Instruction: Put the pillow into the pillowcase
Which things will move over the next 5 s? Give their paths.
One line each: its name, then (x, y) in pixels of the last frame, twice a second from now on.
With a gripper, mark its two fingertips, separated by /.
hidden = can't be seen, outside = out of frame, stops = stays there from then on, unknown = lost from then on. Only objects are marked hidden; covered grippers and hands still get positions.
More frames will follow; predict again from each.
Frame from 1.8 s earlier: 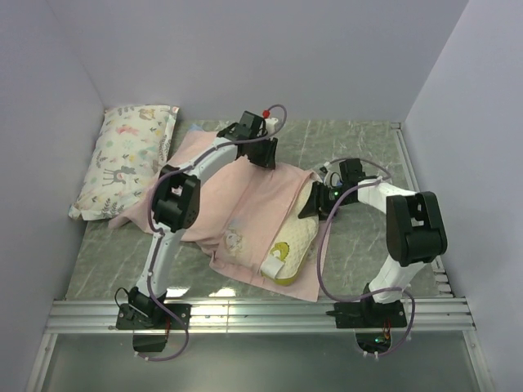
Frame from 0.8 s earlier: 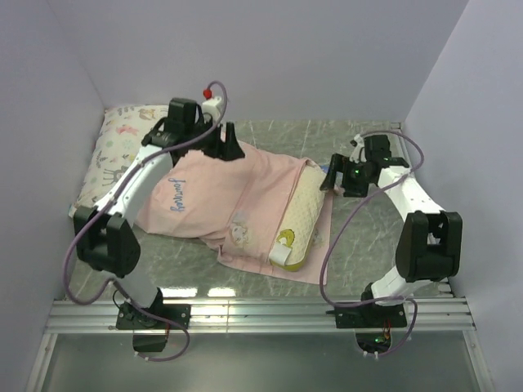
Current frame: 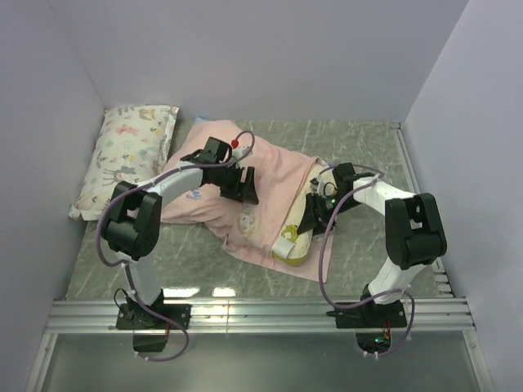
cream pillow with yellow band: (270, 202) (259, 181) (256, 180) (265, 194) (261, 212) (268, 213) (263, 212) (271, 210) (274, 209) (267, 210) (251, 207)
pink pillowcase: (245, 196) (243, 186) (242, 185) (246, 202) (230, 243) (235, 246) (234, 223) (240, 213) (239, 209) (235, 210) (231, 215)
robot's left gripper: (244, 200)/(258, 202) (207, 210)/(223, 223) (216, 221)/(232, 234) (273, 235)/(273, 235) (272, 242)/(275, 250) (214, 211)/(226, 215) (240, 169)/(251, 173) (243, 150)/(255, 166) (298, 184)/(308, 207) (305, 204)/(312, 217) (267, 209)/(267, 209)
robot's right gripper: (297, 232)/(304, 235) (291, 206)/(291, 206) (290, 203)/(290, 203) (290, 201)/(290, 201) (284, 218)/(284, 218) (303, 223)/(303, 223) (275, 242)/(284, 243) (322, 188)/(336, 190) (326, 184)/(342, 188) (326, 195)/(326, 195) (333, 197)/(351, 195)

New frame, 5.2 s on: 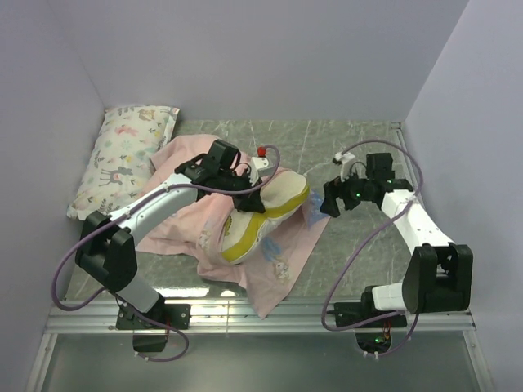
cream pillow with yellow band: (241, 204) (239, 202) (243, 199) (249, 199) (263, 218) (251, 193) (251, 194) (253, 198) (254, 199) (253, 197) (251, 194)
pink pillowcase: (230, 216) (229, 216) (233, 216) (248, 212) (245, 217) (247, 204) (249, 204) (250, 205) (246, 201) (246, 194) (248, 189)
robot's left gripper: (264, 210)/(264, 210) (260, 206)/(260, 206) (263, 202)/(263, 202) (259, 194)/(271, 209) (292, 208)/(305, 230) (280, 192)/(280, 192) (271, 189)/(274, 190) (261, 180)/(274, 189) (261, 137)/(277, 149) (291, 172)/(291, 172) (268, 175)/(278, 191)
robot's right gripper: (321, 209)/(338, 197) (305, 217)/(321, 205) (332, 207)/(332, 207) (342, 216)/(342, 216) (335, 217)/(335, 217) (344, 214)/(344, 214) (351, 195)/(355, 198) (332, 192)/(347, 196) (310, 201)/(321, 207) (305, 207)/(305, 207) (304, 209)/(304, 209)

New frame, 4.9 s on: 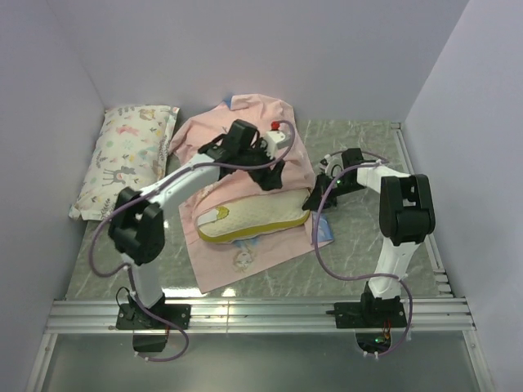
cream pillow with yellow band: (251, 194) (251, 194) (251, 194) (252, 178) (251, 162) (263, 188) (272, 185) (278, 191) (284, 190) (283, 201) (266, 202)
pink pillowcase: (248, 189) (248, 189) (248, 189) (249, 185) (256, 168) (257, 178) (264, 180) (270, 183) (270, 182) (251, 211) (245, 200)
robot's left gripper: (273, 173)/(283, 187) (280, 200)/(284, 223) (286, 199)/(288, 221) (287, 178)/(287, 178) (279, 152)/(279, 152) (296, 196)/(296, 196) (314, 174)/(320, 175) (236, 132)/(255, 144) (241, 203)/(241, 203) (232, 210)/(233, 211) (254, 182)/(265, 191)
robot's right gripper: (303, 209)/(303, 209) (319, 201)/(333, 206) (310, 218)/(323, 224) (316, 222)/(316, 222) (336, 197)/(336, 197) (352, 197)/(362, 203) (324, 203)/(333, 207) (318, 201)/(327, 208) (322, 188)/(331, 193) (302, 193)/(310, 197) (302, 201)/(308, 204)

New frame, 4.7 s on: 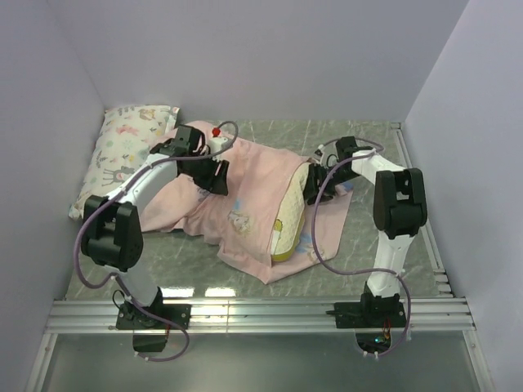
cream pillow with yellow band: (266, 202) (266, 203) (266, 203) (265, 203) (264, 202) (261, 196) (258, 189) stops
robot's left gripper: (218, 188)/(228, 194) (274, 187)/(282, 194) (297, 198)/(297, 199) (285, 190)/(305, 204) (287, 200)/(300, 209) (282, 189)/(282, 189) (285, 179)/(285, 179) (282, 178)/(282, 178) (282, 175)/(282, 175) (275, 176)/(275, 176) (272, 175)/(272, 175)
robot's right gripper: (299, 200)/(307, 203) (301, 202)/(307, 205) (298, 203)/(303, 206) (296, 202)/(300, 205) (294, 193)/(296, 195) (320, 186)/(330, 190) (301, 188)/(312, 193) (284, 192)/(294, 200) (268, 190)/(272, 197) (272, 197)/(272, 197) (316, 206)/(316, 206)

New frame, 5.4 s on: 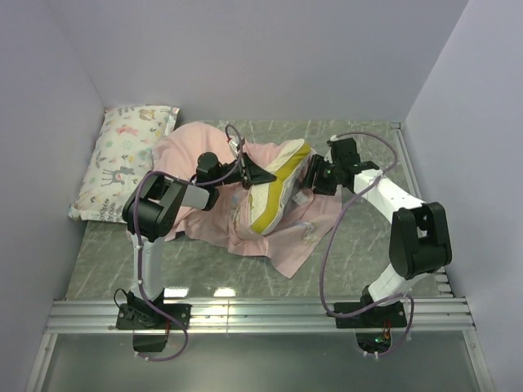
cream pillow with yellow band: (257, 189) (257, 190) (257, 191) (258, 195) (257, 196) (258, 197) (260, 198) (264, 194) (266, 189) (264, 182) (260, 176)
pink pillowcase: (240, 194) (241, 195) (242, 196) (245, 199) (245, 201) (245, 203) (249, 205) (252, 200) (253, 195) (250, 188) (247, 183)
robot's left gripper: (276, 179)/(276, 178) (276, 179)/(276, 179) (273, 182)/(273, 182) (275, 203)/(275, 203) (285, 212)/(285, 212) (281, 214)/(281, 214) (294, 201)/(295, 201) (272, 181)/(285, 196) (283, 216)/(294, 241) (292, 223)/(295, 232) (285, 211)/(285, 211)
robot's right gripper: (301, 187)/(313, 192) (303, 195)/(316, 199) (317, 192)/(317, 192) (319, 169)/(319, 169) (317, 169)/(317, 169) (321, 183)/(321, 183) (304, 192)/(304, 192) (310, 176)/(310, 176) (309, 169)/(309, 169) (308, 173)/(308, 173) (329, 174)/(339, 180)

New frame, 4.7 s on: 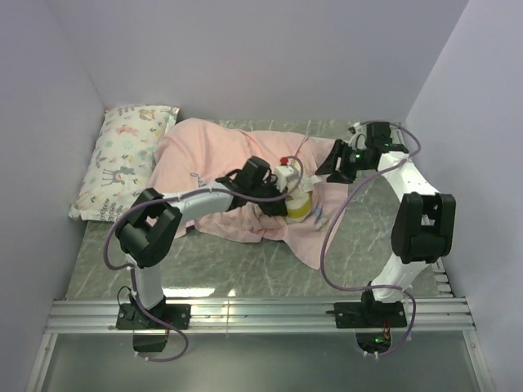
robot's left gripper: (287, 214)/(287, 214) (287, 211)/(287, 211) (286, 210)/(286, 210) (284, 210)/(284, 210) (284, 211)/(284, 211) (282, 213)/(283, 213) (282, 205)/(289, 215) (287, 215)/(293, 226) (290, 203)/(291, 203) (299, 195)/(299, 195) (277, 187)/(291, 194)
robot's right gripper: (316, 173)/(326, 179) (317, 192)/(324, 196) (303, 202)/(312, 206) (298, 205)/(311, 210) (302, 211)/(315, 213) (301, 217)/(301, 217) (299, 211)/(299, 211) (298, 212)/(298, 212) (305, 207)/(305, 207) (297, 201)/(297, 201) (310, 178)/(310, 178)

